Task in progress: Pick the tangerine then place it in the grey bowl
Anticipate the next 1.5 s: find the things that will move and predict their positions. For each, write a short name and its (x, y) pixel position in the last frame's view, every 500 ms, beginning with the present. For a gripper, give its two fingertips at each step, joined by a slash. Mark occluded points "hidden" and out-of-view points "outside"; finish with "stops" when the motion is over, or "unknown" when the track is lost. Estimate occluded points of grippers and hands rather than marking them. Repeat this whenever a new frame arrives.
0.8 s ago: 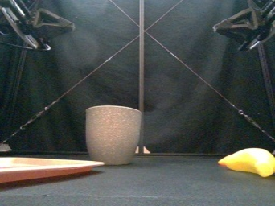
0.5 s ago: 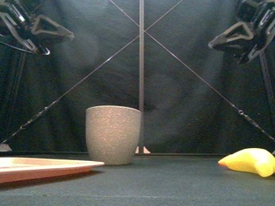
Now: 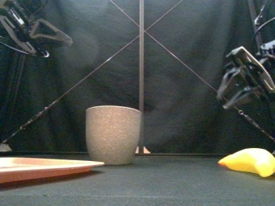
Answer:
left gripper: (72, 41)/(70, 45) (70, 46)/(69, 49) (69, 51)/(67, 54) (70, 53)/(68, 56)
right gripper: (218, 98)/(225, 108) (238, 120)/(254, 130) (225, 131)/(249, 143) (216, 145)/(246, 150)

